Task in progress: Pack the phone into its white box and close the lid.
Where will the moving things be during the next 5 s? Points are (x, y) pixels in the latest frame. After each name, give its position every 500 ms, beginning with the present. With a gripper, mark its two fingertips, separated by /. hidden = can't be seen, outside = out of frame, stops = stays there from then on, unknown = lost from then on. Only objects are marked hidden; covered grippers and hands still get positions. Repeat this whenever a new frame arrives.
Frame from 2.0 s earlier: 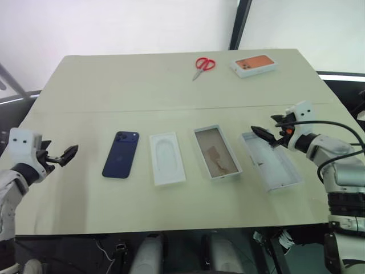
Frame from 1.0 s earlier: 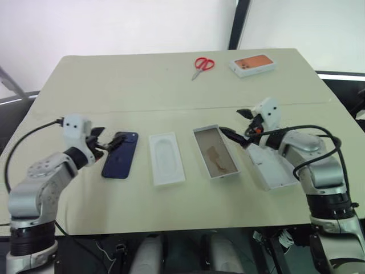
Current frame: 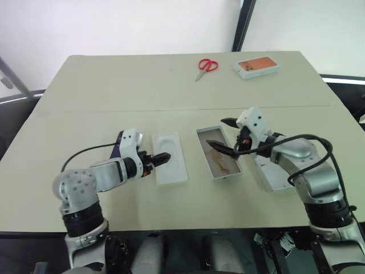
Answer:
white insert tray: (170, 158) (172, 148) (186, 143) (213, 151) (220, 152) (216, 152) stops
left gripper: (171, 155)/(165, 158) (164, 147)/(161, 150) (175, 142)/(174, 145) (202, 147)/(200, 150) (219, 141)/(202, 150) (174, 143)/(155, 137) (168, 170)/(155, 150) (169, 177)/(157, 155) (172, 178)/(161, 156) (172, 178)/(160, 156) (168, 179)/(157, 157)
right gripper: (206, 140)/(220, 120) (209, 141)/(223, 121) (222, 141)/(237, 120) (232, 143)/(248, 124) (233, 140)/(249, 121) (225, 137)/(228, 134) (216, 141)/(217, 138) (218, 146)/(219, 144) (220, 161)/(221, 159) (215, 158)/(216, 156) (224, 185)/(224, 168)

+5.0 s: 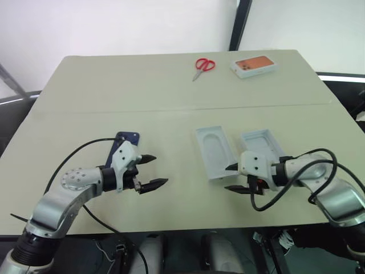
dark blue phone: (120, 155) (120, 155) (120, 155) (120, 155) (123, 155) (126, 155) (126, 153) (126, 153) (126, 153) (143, 152) (167, 154)
white insert tray: (217, 152) (207, 156) (200, 160) stops
white box base: (217, 154) (207, 157) (201, 161) stops
left gripper: (168, 179)/(157, 158) (168, 178)/(157, 157) (150, 159)/(135, 145) (119, 127)/(99, 127) (120, 138)/(103, 144) (131, 151)/(116, 159) (140, 151)/(123, 160) (128, 156)/(124, 160) (127, 155)/(124, 159) (145, 155)/(141, 158) (169, 156)/(165, 160)
right gripper: (224, 187)/(225, 169) (210, 184)/(211, 178) (191, 173)/(192, 168) (169, 151)/(171, 144) (151, 153)/(152, 150) (138, 158)/(138, 156) (139, 158)/(139, 156) (140, 158)/(140, 156) (152, 149)/(152, 147) (171, 145)/(172, 142) (192, 144)/(193, 142)

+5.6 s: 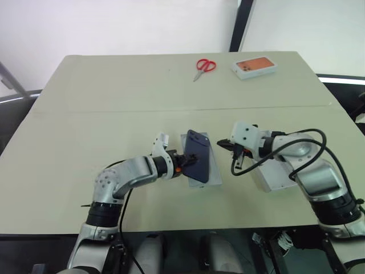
dark blue phone: (196, 156) (194, 158) (201, 159) (201, 160) (201, 160) (201, 160) (214, 162) (227, 164) stops
white box base: (201, 161) (201, 161) (201, 161) (201, 161) (201, 161) (201, 161) (214, 163) (227, 165) stops
left gripper: (197, 158)/(193, 161) (209, 155)/(192, 166) (210, 164)/(194, 169) (188, 160)/(179, 164) (151, 152)/(144, 149) (179, 166)/(177, 166) (196, 167)/(194, 167) (210, 169)/(208, 168) (207, 169)/(205, 168) (192, 164)/(190, 163) (186, 175)/(184, 174)
right gripper: (217, 144)/(218, 142) (217, 144)/(218, 142) (217, 144)/(218, 142) (217, 144)/(218, 142) (222, 146)/(224, 143) (216, 155)/(217, 153) (228, 160)/(229, 157) (242, 163)/(243, 161) (244, 163)/(248, 158) (250, 160)/(263, 143) (248, 166)/(260, 158)

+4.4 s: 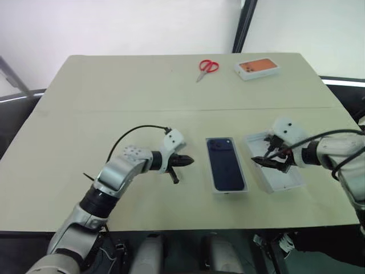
white box lid with blue phone picture: (274, 162) (276, 163) (270, 160) (232, 114) (184, 152) (196, 157) (216, 160) (217, 161) (219, 161) (223, 161) (224, 162)
left gripper: (194, 160)/(192, 160) (185, 176)/(184, 175) (189, 171)/(187, 170) (181, 157)/(179, 156) (171, 148)/(169, 147) (183, 151)/(181, 150) (212, 153)/(210, 152) (204, 159)/(202, 158) (195, 166)/(193, 165) (202, 163)/(201, 162) (204, 163)/(202, 162)
right gripper: (251, 159)/(263, 140) (246, 166)/(262, 156) (252, 166)/(255, 164) (227, 118)/(229, 116) (179, 151)/(181, 150) (203, 143)/(208, 148) (233, 136)/(249, 129) (233, 142)/(243, 137) (234, 147)/(236, 145) (237, 153)/(238, 151) (240, 157)/(241, 155)

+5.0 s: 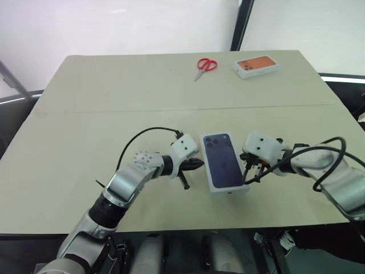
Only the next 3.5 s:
left gripper: (204, 163)/(202, 162) (208, 161)/(206, 160) (206, 162)/(204, 161) (205, 159)/(203, 158) (207, 148)/(205, 147) (204, 135)/(202, 134) (170, 136)/(168, 135) (136, 137)/(134, 136)
right gripper: (240, 157)/(241, 155) (244, 158)/(245, 156) (242, 161)/(244, 159) (240, 159)/(242, 157) (241, 164)/(242, 161) (242, 167)/(243, 165) (238, 146)/(239, 144) (234, 125)/(236, 123)

